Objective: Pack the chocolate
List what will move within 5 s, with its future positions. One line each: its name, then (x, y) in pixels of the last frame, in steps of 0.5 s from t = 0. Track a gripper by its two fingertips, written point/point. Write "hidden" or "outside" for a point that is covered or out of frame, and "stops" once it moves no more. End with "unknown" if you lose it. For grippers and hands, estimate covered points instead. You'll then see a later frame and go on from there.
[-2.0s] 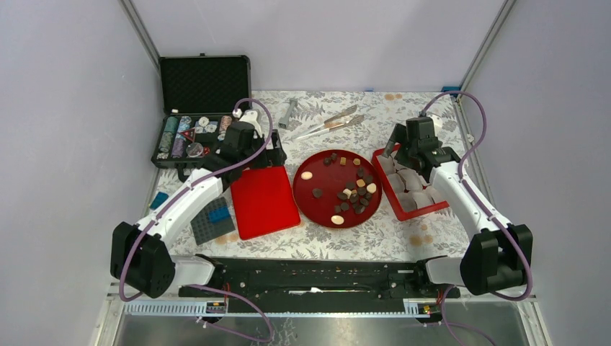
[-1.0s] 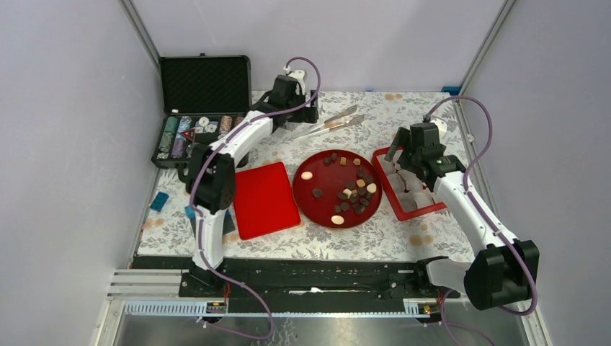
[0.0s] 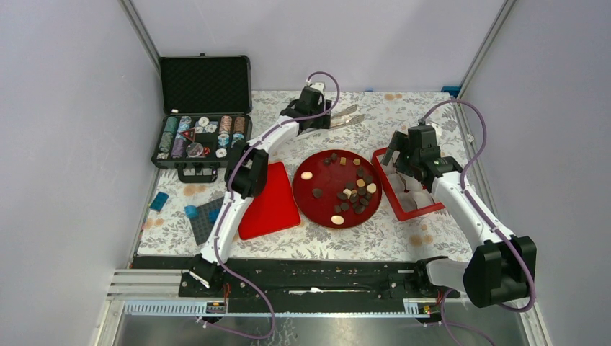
metal tongs: (329, 124) (324, 120) (318, 117) (316, 106) (327, 106) (333, 113) (333, 120) stops
robot's left gripper: (314, 122)/(328, 123) (318, 128)/(321, 128) (313, 125)/(314, 125) (310, 107)/(311, 106) (317, 119)/(318, 118) (330, 123)/(330, 122) (326, 125)/(335, 113) (304, 112)/(322, 99) (272, 148)/(296, 140) (269, 166)/(293, 160) (270, 171)/(294, 165)
robot's right gripper: (385, 159)/(410, 169) (383, 159)/(407, 169) (382, 159)/(406, 170) (382, 158)/(406, 169) (385, 160)/(409, 171) (385, 163)/(410, 173) (386, 164)/(411, 174) (365, 136)/(391, 142) (336, 126)/(360, 126) (325, 126)/(348, 124) (324, 133)/(345, 130)

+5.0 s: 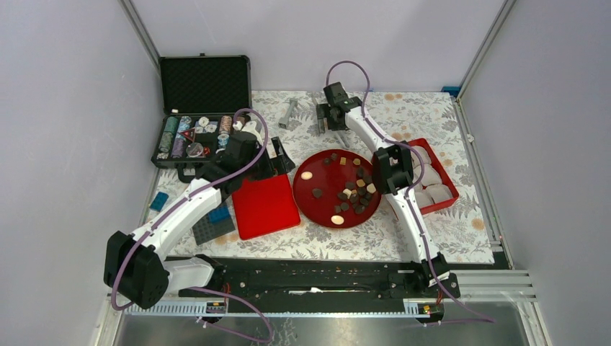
metal tongs: (331, 120) (333, 120) (337, 121) (349, 127) (360, 134) (367, 135) (373, 139) (370, 176) (376, 196) (370, 200) (365, 197)
robot's left gripper: (270, 171)/(294, 165) (270, 174)/(294, 167) (271, 176)/(294, 170) (271, 177)/(294, 170) (271, 177)/(294, 171) (270, 178)/(294, 173) (265, 170)/(291, 167) (257, 170)/(283, 168) (253, 163)/(280, 161) stops
robot's right gripper: (324, 132)/(345, 129) (330, 129)/(341, 127) (336, 128)/(340, 127) (342, 125)/(347, 123) (357, 141)/(362, 140) (366, 142)/(372, 142) (370, 148)/(376, 148) (367, 187)/(373, 186) (373, 202)/(381, 200) (367, 209)/(379, 206) (363, 203)/(372, 201)

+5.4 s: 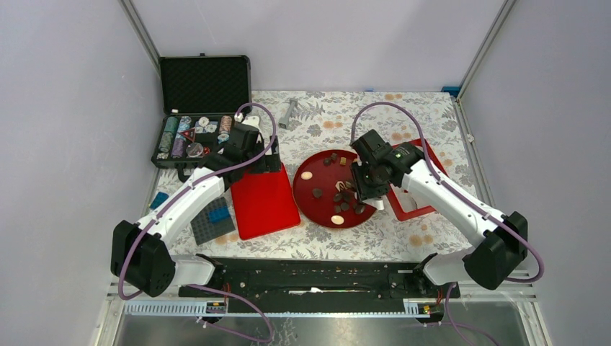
metal tongs: (361, 195) (358, 192) (363, 184) (396, 166) (402, 164) (397, 166) (398, 162) (384, 171) (372, 194) (376, 207) (375, 210)
cream square chocolate: (341, 186) (341, 182) (348, 170) hidden hidden hidden hidden (390, 165) hidden hidden hidden
robot's right gripper: (359, 199)/(367, 197) (352, 195)/(362, 192) (356, 193)/(363, 191) (401, 159)/(409, 160) (396, 169)/(403, 170) (392, 169)/(399, 170) (393, 168)/(399, 169) (370, 164)/(377, 163) (371, 201)/(377, 200) (370, 216)/(377, 215) (371, 213)/(382, 213)

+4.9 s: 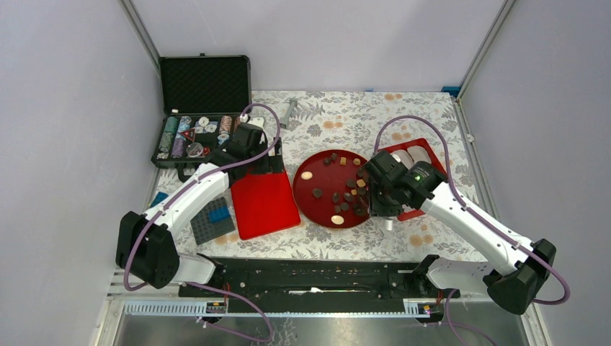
metal tongs: (375, 209) (374, 214) (374, 214) (373, 211) (377, 188) (395, 178) (403, 185) (402, 185) (401, 185) (401, 184) (393, 179)
dark oval chocolate: (360, 211) (359, 210) (358, 209) (358, 204) (364, 176) hidden hidden hidden hidden (395, 183) (395, 183)
robot's right gripper: (370, 214)/(380, 214) (370, 219)/(382, 218) (370, 223)/(382, 221) (370, 218)/(380, 217) (371, 191)/(382, 189) (400, 171)/(410, 172) (401, 188)/(412, 189) (399, 187)/(410, 187) (398, 187)/(410, 188) (400, 187)/(410, 188) (389, 180)/(398, 180)

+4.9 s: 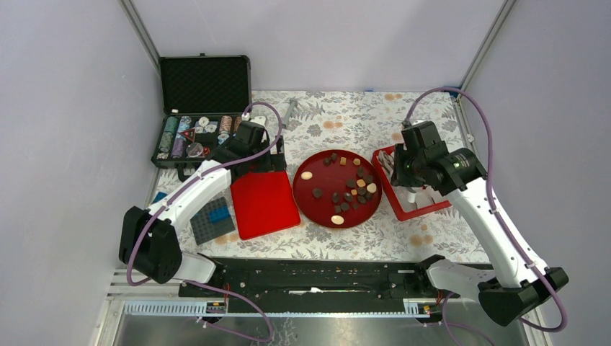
metal tongs: (397, 177) (374, 195) (372, 208) (370, 218) (368, 216) (369, 206) (389, 189) (417, 192) (415, 206) (414, 207) (416, 201)
dark round chocolate: (345, 206) (345, 206) (345, 206) (345, 206) (346, 203) (351, 189) (358, 167) hidden hidden hidden (403, 202)
robot's right gripper: (392, 179)/(401, 179) (369, 199)/(376, 197) (367, 215)/(377, 212) (364, 222)/(374, 218) (361, 222)/(370, 219) (362, 212)/(371, 209) (395, 178)/(405, 178) (412, 194)/(422, 195) (411, 210)/(421, 212) (409, 212)/(421, 214) (412, 207)/(418, 208)

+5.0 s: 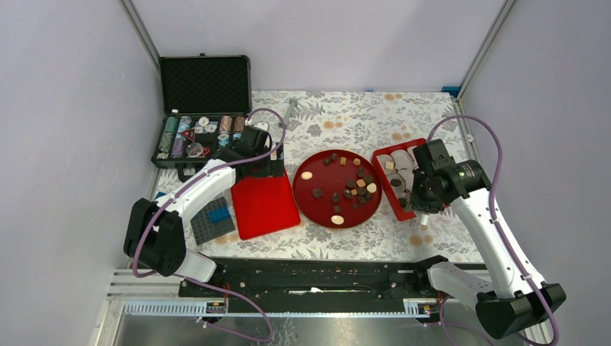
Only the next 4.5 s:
metal tongs: (417, 202) (395, 186) (377, 191) (371, 196) (366, 199) (364, 201) (366, 193) (389, 186) (420, 189) (419, 195)
dark brown chocolate: (347, 193) (347, 193) (347, 193) (347, 193) (348, 192) (348, 191) (351, 179) (354, 169) hidden hidden
robot's right gripper: (412, 208)/(418, 210) (391, 187)/(397, 187) (374, 197)/(380, 196) (365, 199)/(374, 198) (360, 204)/(371, 202) (359, 207)/(368, 205) (358, 203)/(367, 201) (393, 175)/(403, 176) (421, 194)/(430, 196) (419, 201)/(429, 204)

